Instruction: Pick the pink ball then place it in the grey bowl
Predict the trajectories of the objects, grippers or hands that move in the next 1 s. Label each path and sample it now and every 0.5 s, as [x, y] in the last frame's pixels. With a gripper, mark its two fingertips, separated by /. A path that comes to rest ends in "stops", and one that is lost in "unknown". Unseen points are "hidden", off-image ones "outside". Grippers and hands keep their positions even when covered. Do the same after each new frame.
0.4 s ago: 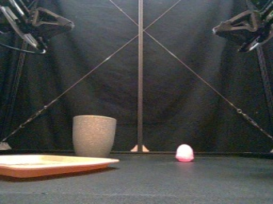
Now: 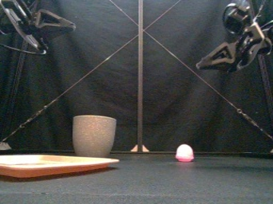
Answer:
left gripper: [75, 26]/[74, 29] [74, 33]/[73, 35] [72, 38]/[71, 40]
right gripper: [197, 65]/[198, 68] [185, 100]/[189, 109] [182, 149]/[185, 151]

